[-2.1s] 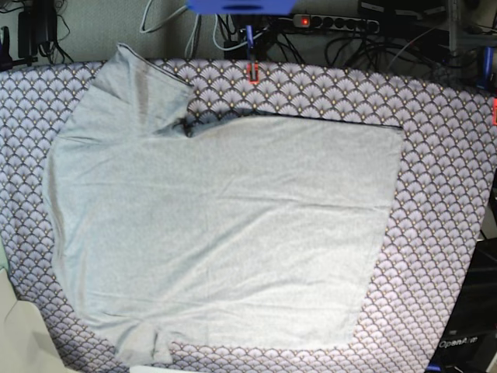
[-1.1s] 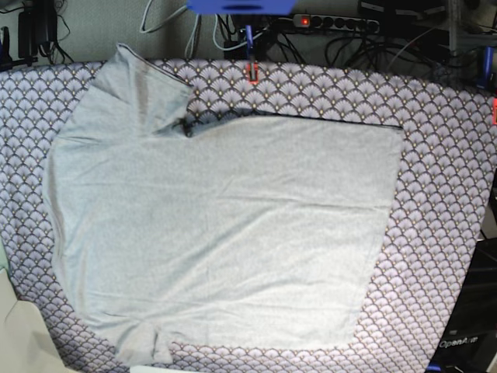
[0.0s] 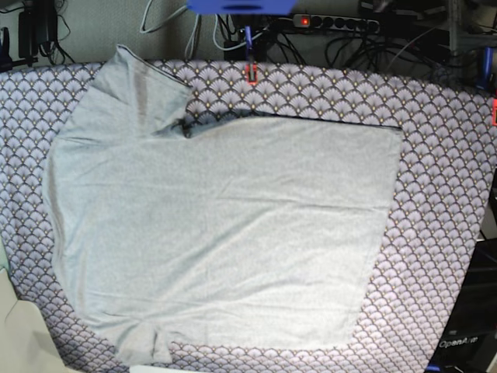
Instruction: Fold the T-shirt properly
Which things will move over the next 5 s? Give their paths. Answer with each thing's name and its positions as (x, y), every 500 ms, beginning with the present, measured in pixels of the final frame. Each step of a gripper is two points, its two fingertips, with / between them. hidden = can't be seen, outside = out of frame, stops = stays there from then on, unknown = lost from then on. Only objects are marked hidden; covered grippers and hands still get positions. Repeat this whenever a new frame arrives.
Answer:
robot's left gripper: (372, 12)/(372, 12) (393, 55)/(392, 55) (399, 84)/(399, 84) (437, 107)/(423, 106) (434, 123)/(414, 121) (422, 133)/(402, 132) (415, 132)/(385, 132) (405, 137)/(375, 136) (399, 142)/(373, 142) (388, 142)/(387, 142) (388, 141)/(387, 141)
robot's right gripper: outside (82, 34)/(81, 34) (132, 77)/(128, 78) (137, 83)/(128, 85) (137, 87)/(127, 89) (137, 87)/(127, 89) (137, 87)/(127, 89) (137, 87)/(127, 89) (137, 83)/(128, 85) (132, 87)/(123, 89) (121, 90)/(101, 93)

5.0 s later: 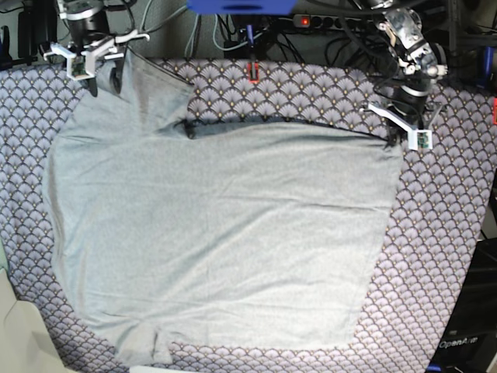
grey T-shirt: (210, 221) (210, 221) (210, 221) (210, 222) (210, 223) (210, 227) (208, 239) (206, 256) (206, 266) stops
robot's left gripper: (388, 141)/(387, 141) (388, 141)/(387, 141) (388, 141)/(387, 141) (388, 141)/(387, 141) (389, 141)/(387, 141) (393, 148)/(391, 148) (398, 192)/(397, 191) (376, 225)/(375, 225) (371, 243)/(369, 242) (378, 272)/(377, 271) (372, 273)/(370, 272)
robot's right gripper: (121, 90)/(101, 93) (112, 90)/(95, 91) (102, 94)/(85, 94) (108, 88)/(92, 88) (108, 95)/(107, 95) (90, 133)/(89, 133) (68, 189)/(66, 189) (75, 215)/(74, 215) (71, 233)/(70, 233) (80, 248)/(79, 248) (90, 254)/(89, 254)

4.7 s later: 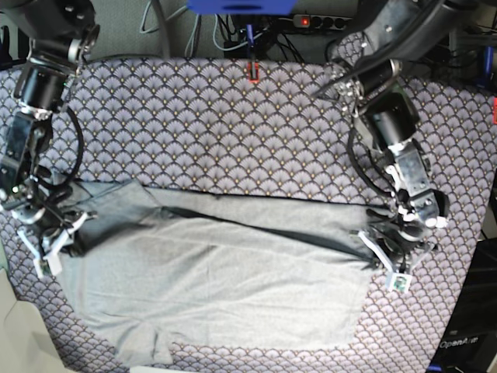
robot's left gripper: (374, 266)/(373, 266) (369, 283)/(367, 283) (378, 276)/(377, 276) (379, 274)/(365, 271) (390, 256)/(368, 251) (391, 227)/(365, 222) (392, 211)/(367, 209) (395, 205)/(371, 208) (387, 212)/(364, 217) (381, 221)/(367, 226) (373, 221)/(372, 221)
robot's right gripper: (84, 253)/(83, 253) (92, 257)/(91, 257) (89, 265)/(87, 265) (95, 262)/(81, 265) (77, 221)/(59, 223) (60, 193)/(42, 195) (62, 187)/(43, 189) (62, 187)/(43, 189) (59, 179)/(41, 182) (57, 168)/(38, 171) (50, 170)/(32, 173)

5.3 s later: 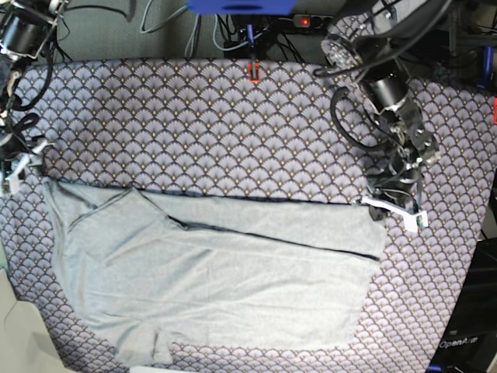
grey T-shirt: (207, 270) (207, 270) (207, 270) (208, 269) (209, 265) (215, 249) (220, 220) (218, 192) (217, 182) (217, 181) (209, 178)
robot's left gripper: (374, 218)/(373, 219) (375, 218)/(373, 218) (374, 218)/(373, 218) (377, 217)/(376, 217) (378, 217)/(376, 217) (400, 198)/(399, 198) (413, 161)/(411, 161) (413, 126)/(412, 126) (414, 113)/(413, 113) (432, 109)/(410, 111) (443, 126)/(419, 127)
robot's right gripper: (46, 174)/(28, 177) (56, 187)/(34, 189) (59, 189)/(37, 191) (68, 191)/(56, 192) (54, 184)/(52, 184) (50, 173)/(49, 173) (49, 135)/(46, 136) (39, 105)/(37, 105) (40, 96)/(38, 97) (40, 95)/(22, 96) (9, 112)/outside

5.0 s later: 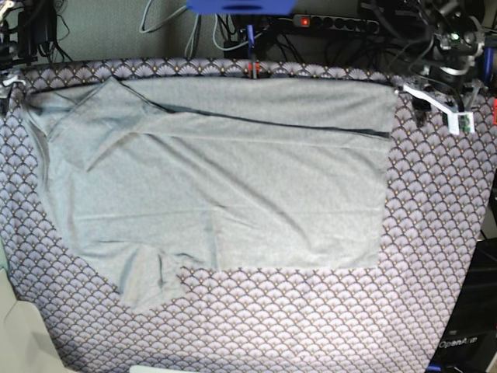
robot's left gripper: (443, 126)/(419, 127) (486, 187)/(464, 190) (466, 214)/(444, 217) (435, 261)/(411, 262) (423, 255)/(399, 255) (431, 236)/(406, 235) (428, 239)/(404, 238) (428, 237)/(404, 236) (423, 230)/(399, 229) (423, 226)/(399, 225) (419, 243)/(395, 243)
robot's right gripper: (9, 112)/outside (2, 121)/outside (10, 186)/outside (62, 249)/(44, 251) (78, 246)/(60, 248) (82, 235)/(66, 235) (79, 235)/(77, 235) (50, 249)/(43, 248) (65, 223)/(47, 221) (75, 220)/(65, 220) (65, 223)/(63, 223)

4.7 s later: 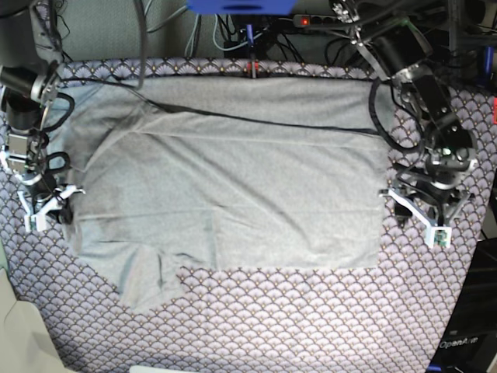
robot's left gripper: (423, 227)/(399, 226) (407, 250)/(384, 250) (403, 253)/(382, 259) (393, 260)/(374, 267) (373, 258)/(354, 265) (376, 258)/(373, 259) (373, 253)/(373, 254) (381, 277)/(381, 277) (385, 252)/(385, 252) (385, 262)/(365, 267) (393, 246)/(363, 257)
robot's right gripper: (71, 222)/(68, 222) (64, 221)/(62, 222) (64, 221)/(62, 221) (64, 221)/(63, 221) (64, 219)/(62, 219) (64, 219)/(62, 219) (64, 217)/(62, 217) (65, 216)/(64, 216) (70, 208)/(68, 208) (76, 207)/(74, 207) (76, 207)/(74, 207)

